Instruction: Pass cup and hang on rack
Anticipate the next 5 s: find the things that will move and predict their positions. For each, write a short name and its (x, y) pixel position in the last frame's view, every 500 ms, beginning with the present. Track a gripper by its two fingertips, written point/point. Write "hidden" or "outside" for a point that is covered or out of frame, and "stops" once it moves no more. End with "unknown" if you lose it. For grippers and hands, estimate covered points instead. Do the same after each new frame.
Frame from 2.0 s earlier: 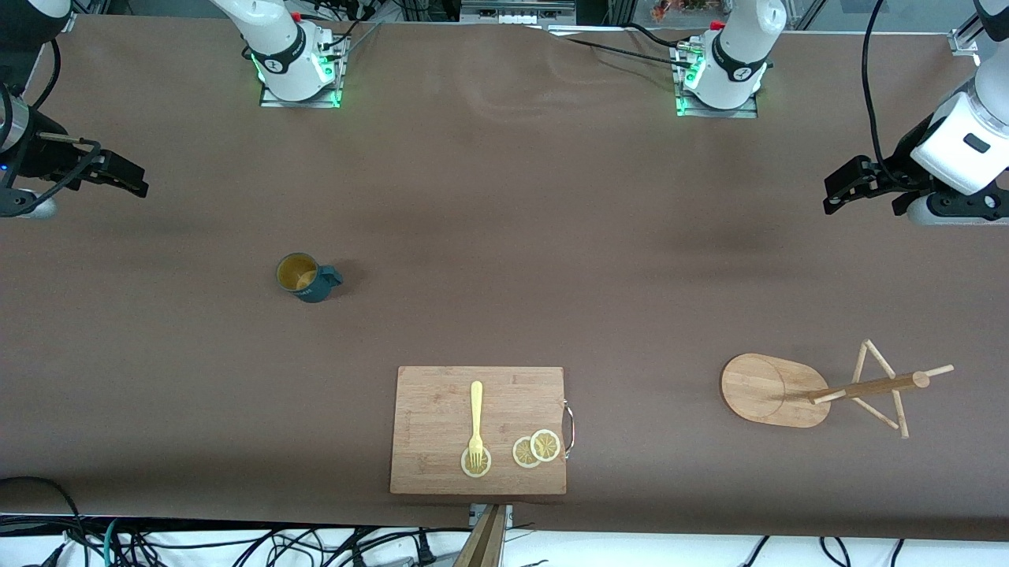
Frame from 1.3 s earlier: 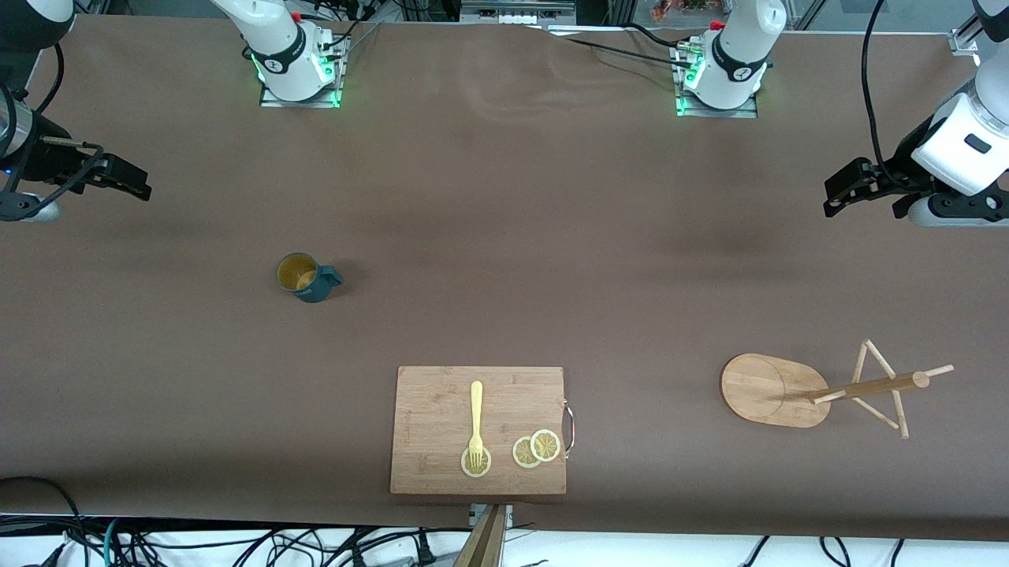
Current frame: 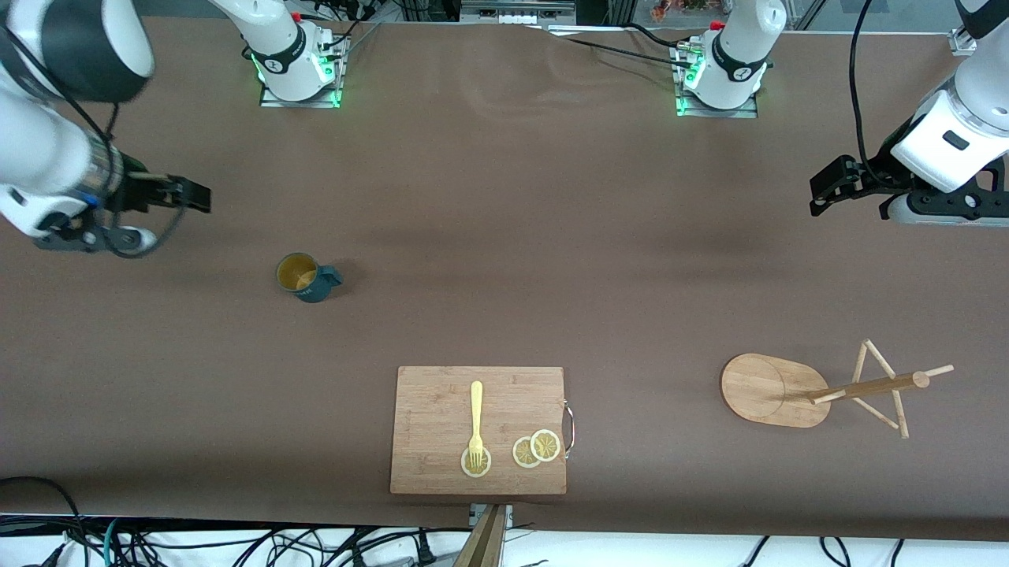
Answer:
teal mug with yellow interior: (306, 277) (306, 277) (309, 278) (314, 277) (357, 276) (425, 276) (492, 277) (517, 277) stops
robot's left gripper: (814, 210)/(878, 212) (814, 210)/(877, 212) (814, 210)/(877, 212) (812, 209)/(876, 212) (814, 209)/(877, 212) (821, 213)/(884, 215) (835, 216)/(902, 216) (821, 223)/(884, 222) (781, 247)/(835, 248) (746, 254)/(794, 258) (685, 254)/(725, 270)
robot's right gripper: (146, 206)/(203, 207) (213, 255)/(260, 254) (259, 272)/(286, 270) (278, 276)/(280, 276) (345, 274)/(347, 274) (478, 275)/(480, 275) (486, 278)/(505, 282) (362, 278)/(411, 290) (165, 271)/(224, 268) (87, 229)/(147, 221) (103, 204)/(162, 204)

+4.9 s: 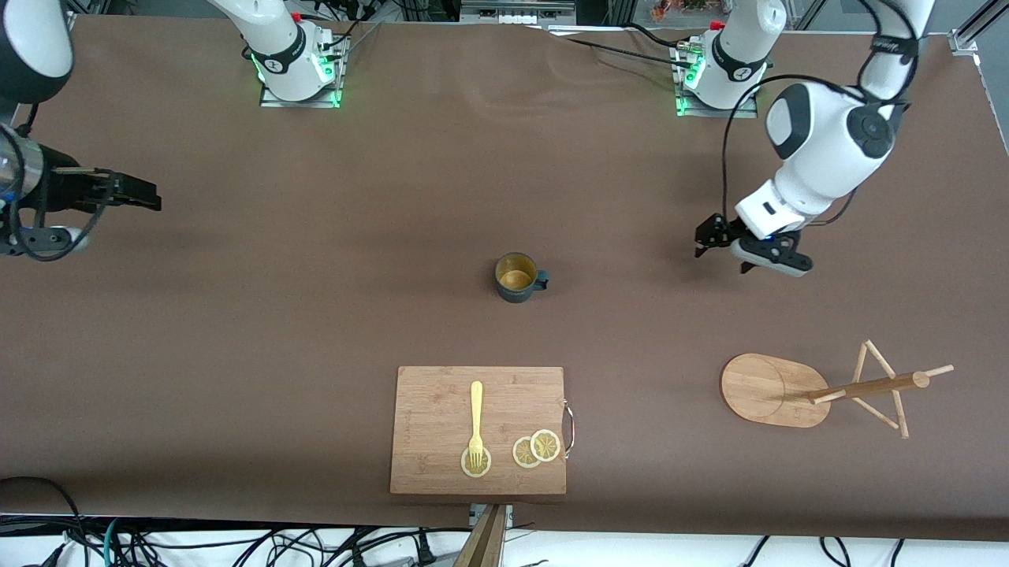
teal mug with yellow interior: (517, 277) (517, 277) (517, 277) (517, 277) (517, 277) (516, 276) (517, 277) (534, 289) (593, 299) (700, 307) (780, 298)
robot's left gripper: (700, 254)/(743, 268) (648, 241)/(680, 270) (616, 239)/(632, 278) (576, 254)/(579, 296) (541, 244)/(540, 285) (536, 253)/(534, 292) (533, 270)/(532, 284) (547, 286)/(547, 296) (599, 287)/(601, 297) (727, 294)/(729, 304) (792, 278)/(789, 285)
robot's right gripper: (97, 207)/(155, 205) (56, 189)/(118, 193) (67, 178)/(128, 181) (82, 175)/(141, 177) (92, 176)/(150, 176) stops

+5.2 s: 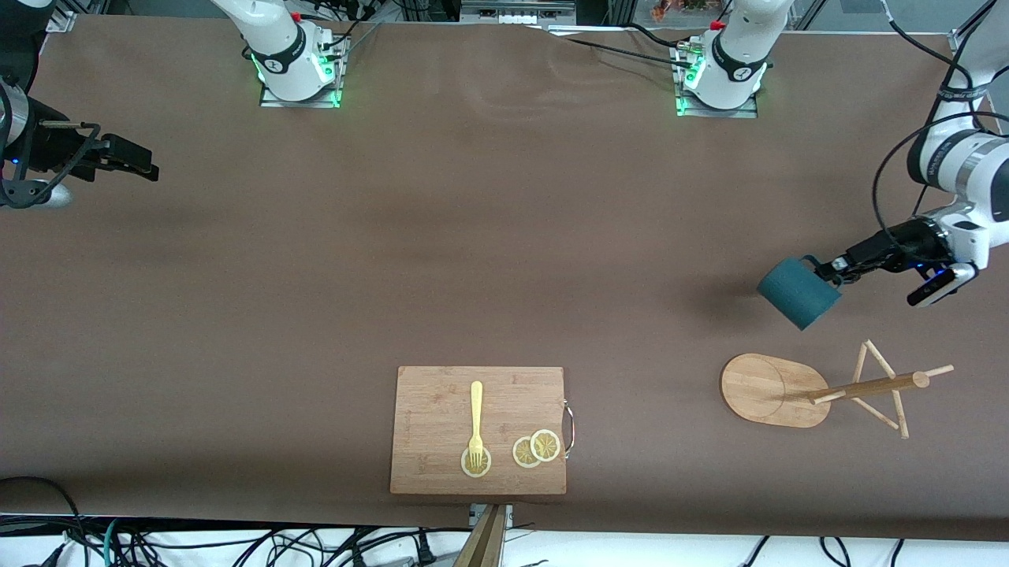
teal mug with yellow interior: (799, 291) (826, 287) (849, 300) (863, 313) (866, 327) (870, 341) (865, 351) (856, 355) stops
robot's left gripper: (814, 274)/(810, 279) (848, 269)/(839, 271) (875, 279)/(864, 279) (898, 299)/(886, 299) (899, 321)/(887, 320) (896, 329)/(885, 329) (895, 334)/(882, 333) (932, 331)/(885, 330) (958, 269)/(925, 283) (997, 214)/(986, 243) (934, 145)/(967, 178)

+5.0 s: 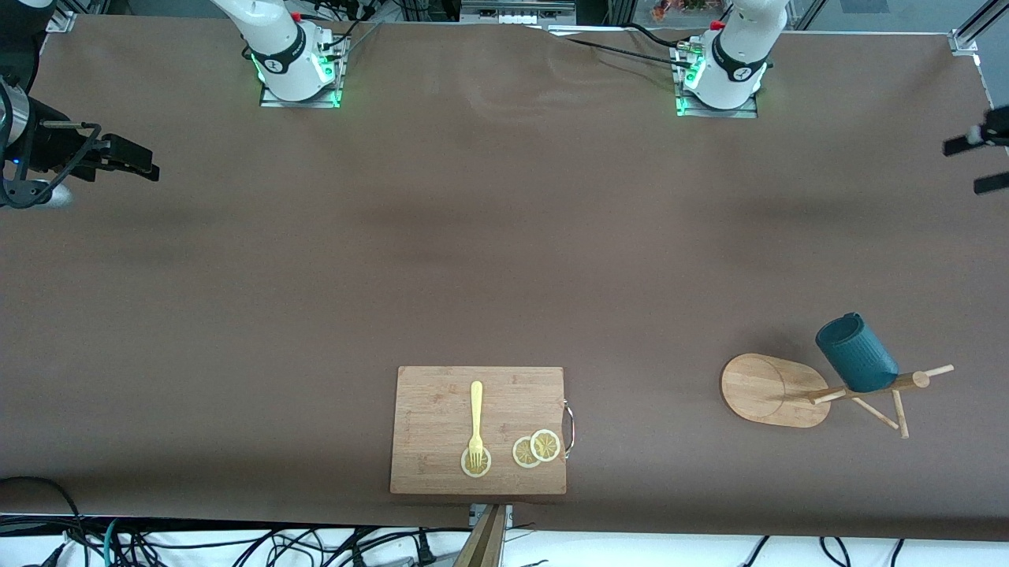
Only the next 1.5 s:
robot's left gripper: (944, 151)/(972, 185) (865, 113)/(927, 127) (835, 153)/(900, 151) (834, 179)/(897, 178)

